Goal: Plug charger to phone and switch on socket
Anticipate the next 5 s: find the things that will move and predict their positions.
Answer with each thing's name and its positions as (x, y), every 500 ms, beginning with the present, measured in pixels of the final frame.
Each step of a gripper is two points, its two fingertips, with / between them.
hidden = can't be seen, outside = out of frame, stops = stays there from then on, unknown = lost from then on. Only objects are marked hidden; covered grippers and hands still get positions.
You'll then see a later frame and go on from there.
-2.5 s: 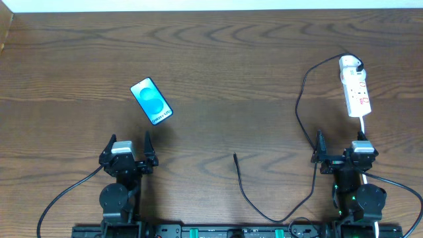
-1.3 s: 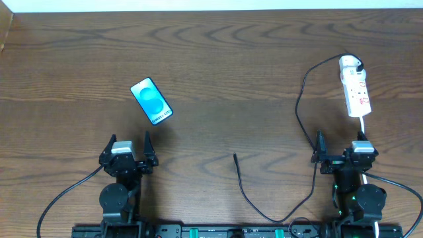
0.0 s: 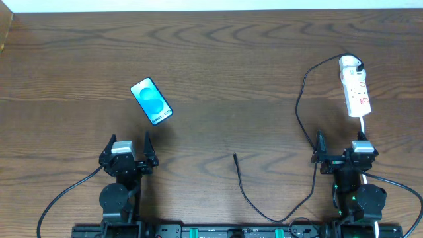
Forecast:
robot's left gripper: (117, 136)/(147, 134) (117, 136)/(147, 134) (117, 136)/(147, 134) (117, 136)/(147, 134) (117, 136)/(147, 134) (117, 136)/(147, 134) (117, 137)/(147, 134) (107, 128)/(140, 125) (121, 102)/(148, 97) (125, 104)/(158, 92) (129, 92)/(160, 77)

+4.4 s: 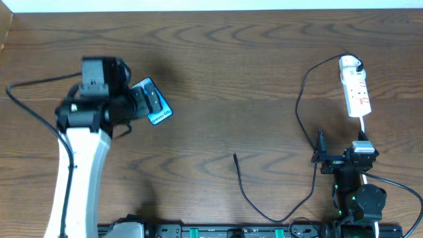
robot's left gripper: (126, 110)/(159, 99) (129, 92)/(160, 77) (126, 97)/(155, 78) (136, 106)/(161, 90) (138, 107)/(163, 92) (138, 111)/(163, 95) stops

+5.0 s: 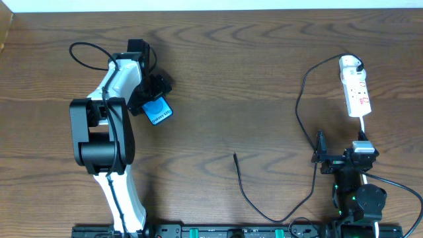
blue-screen smartphone: (152, 101) (152, 101) (152, 101) (151, 102) (151, 102) (151, 102) (151, 102) (151, 102) (149, 99) (155, 99) (186, 91)
robot's left gripper: (140, 112)/(163, 96) (141, 112)/(162, 97) (141, 111)/(162, 97) (142, 111)/(161, 97) (142, 111)/(161, 98) (143, 110)/(160, 98) (143, 110)/(160, 98) (143, 110)/(160, 98) (141, 106)/(158, 93) (148, 106)/(166, 92) (185, 100)/(196, 81)

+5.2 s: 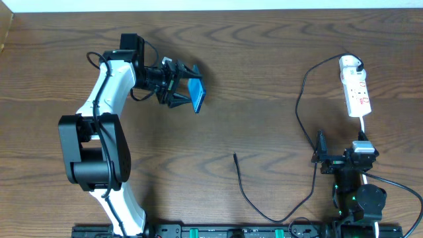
robot's left gripper: (193, 97)/(201, 77) (197, 96)/(202, 73) (199, 96)/(203, 71) (200, 95)/(203, 70) (200, 95)/(203, 70) (200, 95)/(203, 70) (200, 95)/(203, 70) (201, 95)/(203, 70) (200, 95)/(203, 71) (195, 95)/(201, 72) (197, 90)/(201, 67)

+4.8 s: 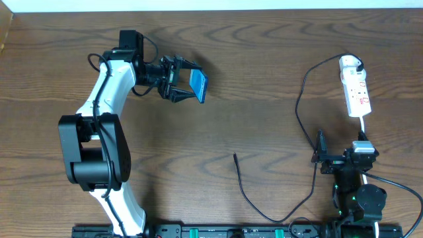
blue-screen smartphone: (199, 84) (199, 77) (199, 69) (200, 65) (199, 65) (203, 67) (224, 69) (242, 74) (258, 78) (266, 81) (267, 81)
robot's left gripper: (196, 91)/(201, 69) (197, 87)/(202, 65) (198, 76)/(201, 54) (197, 75)/(201, 52) (198, 75)/(201, 52) (200, 77)/(205, 55) (223, 78)/(231, 57) (242, 85)/(252, 64) (257, 92)/(267, 71) (264, 94)/(275, 73) (266, 95)/(276, 74)
robot's right gripper: (321, 132)/(358, 132) (323, 131)/(360, 133) (320, 129)/(359, 126) (319, 126)/(356, 121) (296, 88)/(321, 82) (269, 86)/(287, 85) (242, 94)/(266, 90) (244, 91)/(269, 88) (251, 88)/(276, 88) (253, 89)/(275, 89) (261, 88)/(272, 89)

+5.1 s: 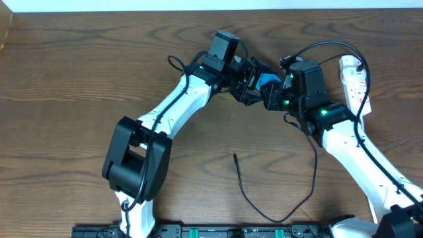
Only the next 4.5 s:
blue-screen smartphone: (267, 81) (268, 83) (286, 78) (283, 66) (275, 60) (262, 59) (258, 58) (259, 58) (262, 58) (224, 53)
robot's left gripper: (266, 95)/(276, 74) (266, 95)/(276, 73) (258, 89)/(268, 65) (256, 65)/(264, 39) (249, 59)/(257, 33) (249, 53)/(255, 26) (250, 48)/(254, 30) (251, 42)/(252, 38) (251, 41)/(252, 40) (226, 32)/(226, 31)
robot's right gripper: (262, 88)/(272, 89) (269, 88)/(269, 88) (287, 84)/(287, 84) (289, 65)/(289, 65) (279, 57)/(279, 57) (260, 60)/(260, 60) (260, 59)/(260, 59) (261, 57)/(261, 57) (264, 46)/(259, 62) (284, 32)/(276, 58)

